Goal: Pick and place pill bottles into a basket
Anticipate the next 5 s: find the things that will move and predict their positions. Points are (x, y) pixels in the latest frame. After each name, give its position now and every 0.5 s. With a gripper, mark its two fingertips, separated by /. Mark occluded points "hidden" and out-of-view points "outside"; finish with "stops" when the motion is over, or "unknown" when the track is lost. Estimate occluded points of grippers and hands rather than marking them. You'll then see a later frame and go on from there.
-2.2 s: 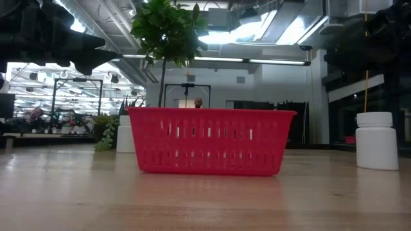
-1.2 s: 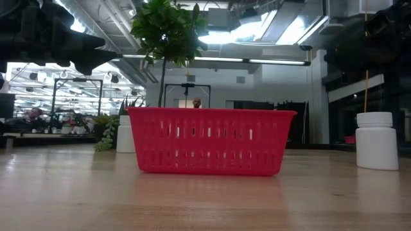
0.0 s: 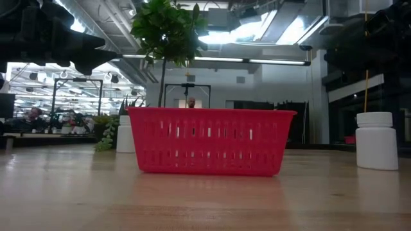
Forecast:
robot's right gripper: (338, 39)/(325, 51) (327, 22)/(319, 36) (323, 47)/(317, 58) (323, 49)/(317, 56) (333, 44)/(322, 54) stops

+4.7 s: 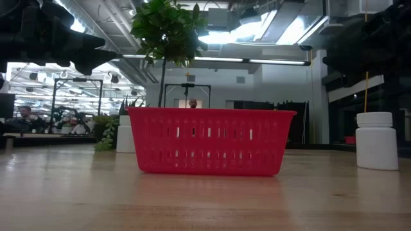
robot's left gripper: (116, 54)/(105, 43) (116, 54)/(105, 43) (116, 54)/(105, 43) (116, 54)/(105, 43) (116, 54)/(105, 43) (115, 41)/(105, 29) (113, 32)/(99, 14) (116, 51)/(115, 33) stops
robot's right gripper: (335, 43)/(323, 54) (335, 43)/(323, 54) (335, 43)/(323, 54) (335, 43)/(323, 54) (335, 43)/(323, 54) (335, 43)/(323, 54) (335, 43)/(323, 54) (327, 22)/(319, 34) outside/(328, 2) (300, 16)/(298, 30) (253, 70)/(260, 83)

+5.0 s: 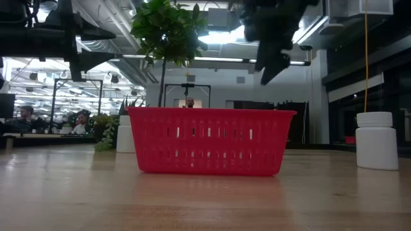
red plastic basket: (211, 141) (211, 141) (211, 141) (211, 141) (211, 141) (211, 141) (211, 141) (211, 141) (212, 141) (216, 141) (221, 141)
white pill bottle: (252, 136) (252, 136) (252, 136) (252, 136) (242, 77) (232, 19) (225, 44) (231, 86) (238, 112) (243, 130) (244, 135)
robot's left gripper: (115, 54)/(115, 36) (116, 54)/(115, 35) (116, 54)/(115, 36) (116, 57)/(116, 39) (116, 58)/(116, 40) (118, 57)/(115, 39) (118, 59)/(113, 40) (117, 66)/(113, 48) (116, 70)/(111, 51) (116, 69)/(111, 50) (115, 68)/(108, 48)
robot's right gripper: (253, 70)/(260, 83) (253, 114)/(263, 119) (246, 130)/(256, 134) (251, 133)/(258, 136) (249, 110)/(253, 114) outside/(231, 15) (228, 24)/(225, 38) (234, 79)/(231, 88) (248, 111)/(243, 114) (249, 131)/(245, 132) (243, 113)/(242, 119)

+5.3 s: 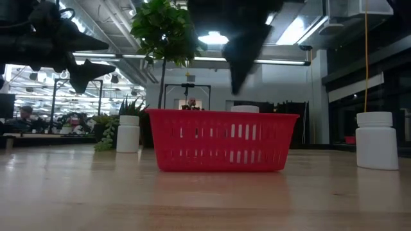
white pill bottle: (215, 135) (215, 135) (215, 135) (215, 135) (215, 135) (213, 131) (204, 107) (195, 82) (186, 93) (181, 122) (187, 129)
robot's right gripper: (230, 81)/(230, 88) (198, 74)/(208, 82) (205, 100)/(215, 107) (198, 113)/(209, 121) (201, 130)/(211, 134) (201, 116)/(207, 120) (190, 51)/(195, 60) (198, 43)/(202, 54) (187, 96)/(190, 101) (171, 109)/(175, 113) (185, 133)/(188, 134)

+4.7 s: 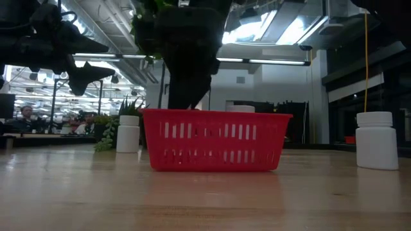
red plastic basket: (216, 140) (215, 140) (216, 140) (211, 140) (207, 140) stops
white pill bottle: (180, 125) (191, 131) (205, 134) stops
robot's left gripper: (115, 71)/(108, 51) (115, 72)/(108, 51) (115, 71)/(108, 51) (115, 71)/(108, 51) (115, 71)/(108, 51) (115, 71)/(108, 51) (115, 71)/(108, 51) (114, 70)/(107, 50) (115, 72)/(110, 54) (116, 75)/(114, 58) (116, 75)/(114, 58)
robot's right gripper: (172, 117)/(176, 120) (191, 135)/(194, 136) (205, 134)/(206, 134) (213, 145)/(215, 144) (206, 130)/(211, 131) (194, 94)/(200, 101) (144, 31)/(154, 46) (176, 9)/(184, 21) outside/(304, 6) (360, 8)/(338, 39) (361, 62)/(350, 89)

